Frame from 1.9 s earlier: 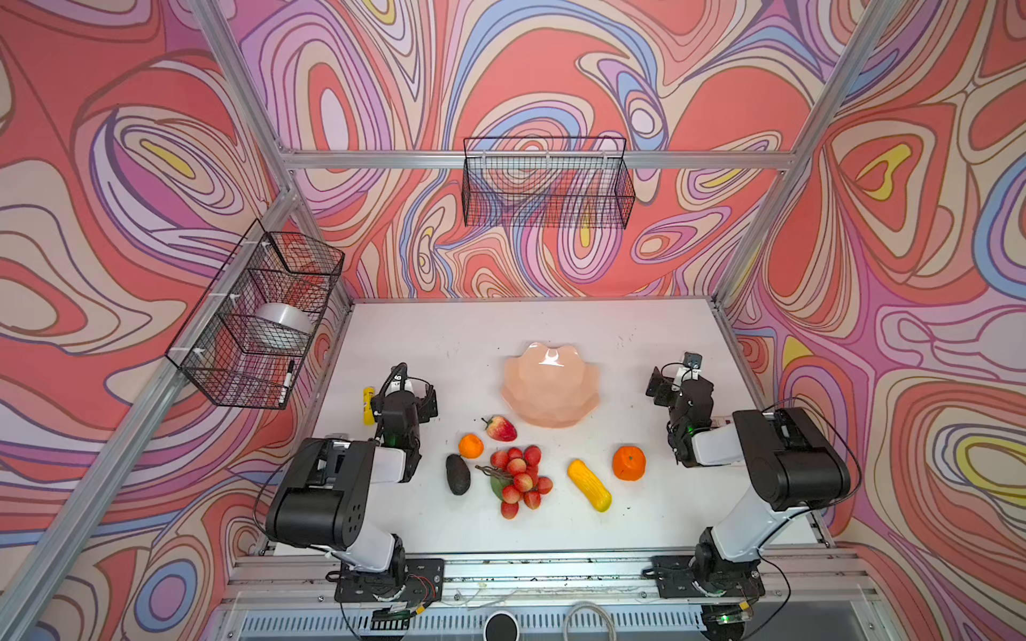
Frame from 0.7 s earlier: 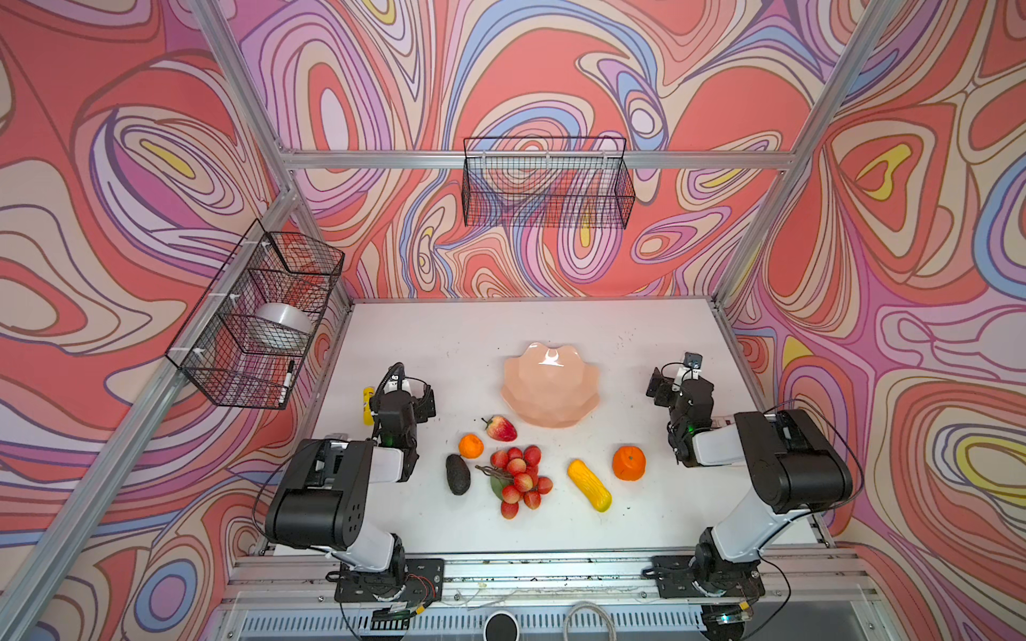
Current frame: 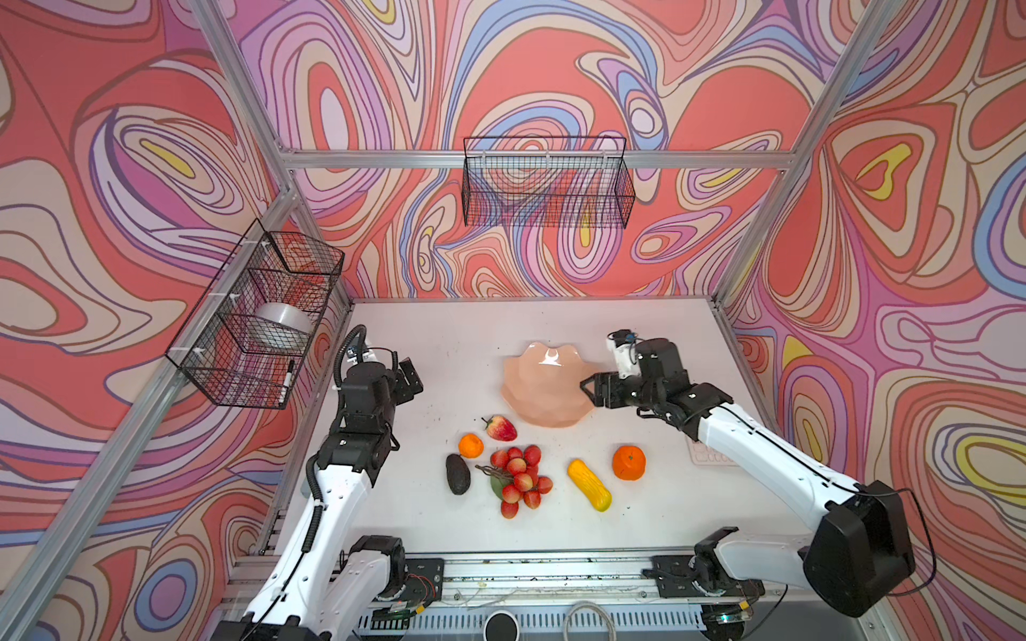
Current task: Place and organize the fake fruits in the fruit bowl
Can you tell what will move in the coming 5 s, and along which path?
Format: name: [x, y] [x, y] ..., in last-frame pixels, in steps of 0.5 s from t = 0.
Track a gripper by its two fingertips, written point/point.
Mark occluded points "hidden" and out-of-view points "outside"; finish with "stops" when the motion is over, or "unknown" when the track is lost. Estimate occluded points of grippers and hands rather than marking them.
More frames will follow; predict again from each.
yellow squash: [590, 484] [590, 484] [589, 482] [583, 469] [558, 409] [544, 378] [546, 386] stops
dark avocado: [459, 474] [459, 474] [459, 474] [459, 474] [459, 474] [459, 474] [459, 474] [458, 474] [457, 476] hidden [534, 375]
robot's left gripper: [367, 376]/[408, 361] [360, 390]/[402, 372] [357, 394]/[399, 374] [357, 399]/[399, 378] [379, 415]/[415, 398] [393, 438]/[427, 421] [417, 459]/[449, 445] [441, 472]/[473, 464] [444, 478]/[460, 473] [453, 397]/[471, 395] [520, 379]/[535, 379]
robot's right gripper: [582, 385]/[606, 383] [573, 473]/[598, 463] [571, 482]/[591, 478] [577, 461]/[590, 458] [533, 377]/[546, 374] [534, 373]/[545, 370] [527, 380]/[548, 375] [539, 332]/[572, 329] [549, 343]/[582, 340] [562, 345]/[598, 344] [606, 368]/[644, 373]

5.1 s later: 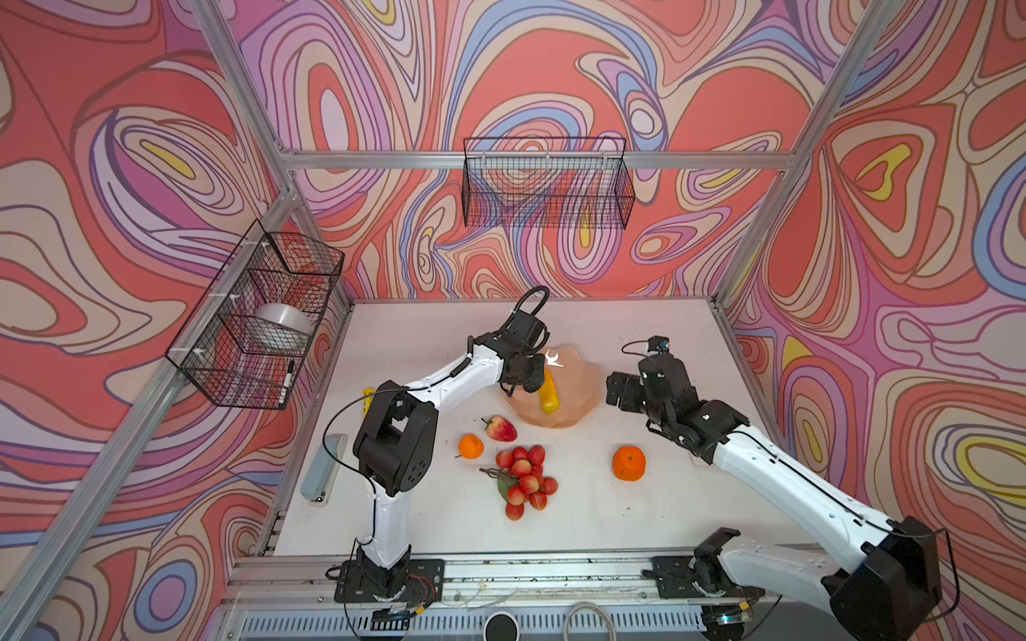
large orange: [628, 463] [628, 463] [628, 463] [628, 454] [592, 378] [579, 379] [576, 380] [572, 383] stops
robot's left gripper: [526, 375]/[541, 375] [527, 384]/[543, 384] [521, 375]/[547, 373] [454, 367]/[489, 359] [422, 443]/[455, 430] [435, 465]/[464, 453] [448, 464]/[476, 453] [448, 461]/[479, 448] [454, 453]/[476, 444] [448, 437]/[462, 434] [514, 371]/[526, 377]
robot's right gripper: [609, 379]/[647, 385] [613, 419]/[651, 427] [613, 451]/[647, 461] [621, 446]/[641, 452] [582, 374]/[602, 375] [570, 374]/[589, 374] [568, 376]/[589, 376] [566, 377]/[592, 378] [572, 356]/[603, 357] [574, 356]/[606, 357] [603, 357]/[631, 368]

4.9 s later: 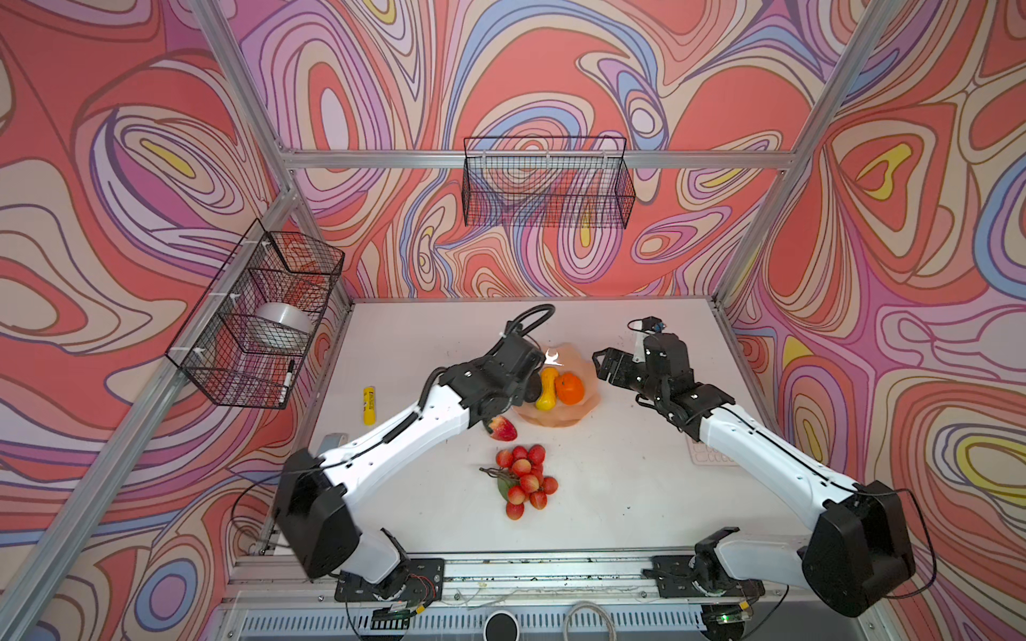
red strawberry: [500, 428] [500, 428] [500, 428] [500, 428] [500, 428] [500, 428] hidden [500, 428] hidden hidden [499, 391]
robot's left gripper: [497, 372]/[510, 376] [529, 379]/[539, 385] [528, 384]/[537, 390] [526, 392]/[535, 399] [531, 403]/[540, 410] [527, 404]/[546, 417] [495, 373]/[526, 377] [462, 433]/[492, 425] [480, 439]/[511, 428] [485, 433]/[508, 424] [475, 403]/[494, 399]
robot's right gripper: [594, 356]/[622, 364] [613, 361]/[640, 376] stops

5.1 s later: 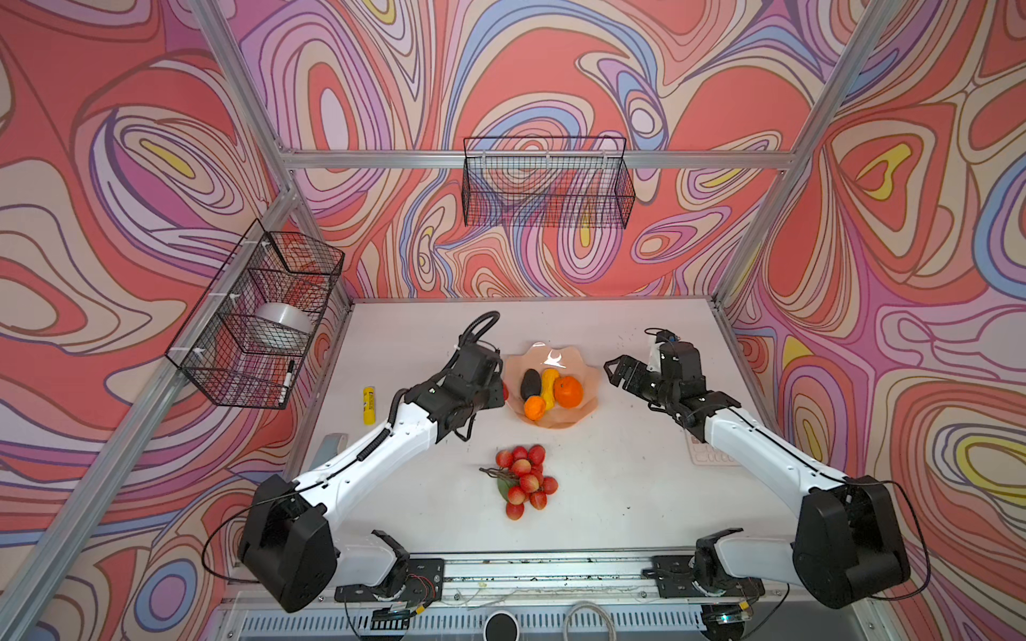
red strawberry: [499, 391] [525, 398] [551, 405] [550, 410] hidden hidden [555, 413] [555, 413] hidden hidden [555, 417]
bunch of red lychees: [523, 479] [523, 479] [523, 479] [523, 479] [523, 479] [523, 479] [523, 479] [523, 483] [513, 489] [537, 425] [551, 388]
robot's left gripper: [481, 388]/[500, 385] [542, 373]/[559, 377] [539, 395]/[557, 398] [538, 391]/[566, 394] [477, 338]/[519, 334] [402, 424]/[439, 403] [397, 430]/[434, 407] [396, 434]/[433, 411] [418, 422]/[452, 408] [448, 402]/[476, 397] [448, 397]/[475, 394]
robot's right gripper: [606, 365]/[634, 379] [613, 365]/[642, 379] [613, 369]/[642, 383] [613, 369]/[642, 382] [582, 363]/[611, 362] [499, 448]/[512, 424] [482, 486]/[489, 464] [482, 484]/[485, 476] [488, 464]/[488, 463] [548, 358]/[549, 357] [544, 352]/[544, 352]

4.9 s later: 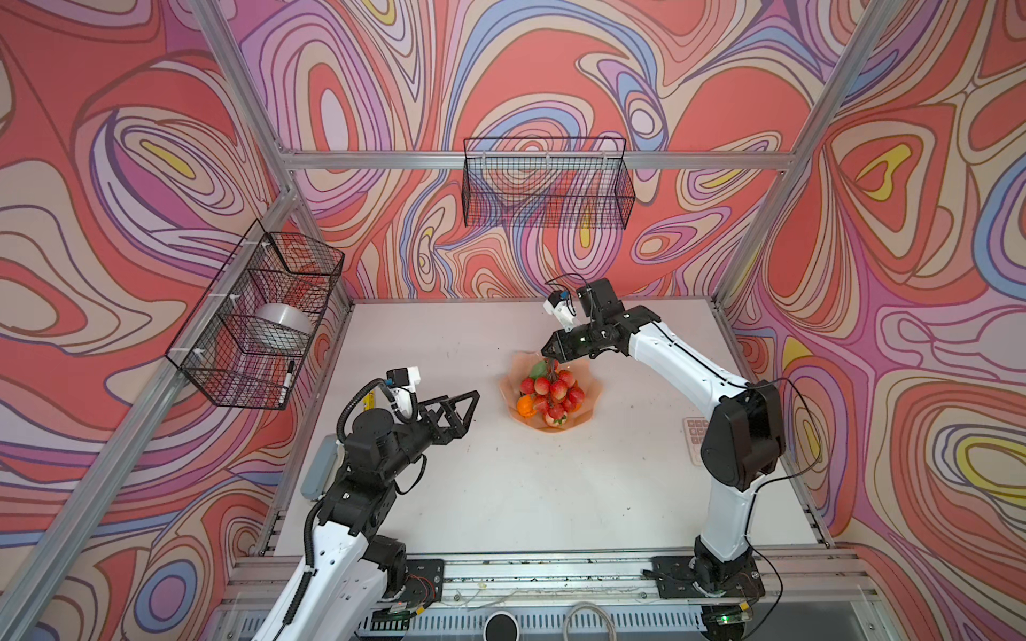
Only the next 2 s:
robot's left gripper: [449, 398]/[476, 395] [447, 397]/[475, 394] [410, 393]/[447, 383] [369, 422]/[409, 410] [383, 393]/[422, 387]
robot's right gripper: [544, 352]/[544, 352] [536, 346]/[553, 344] [598, 328]/[635, 328] [664, 377]/[703, 386] [654, 371]/[690, 377]

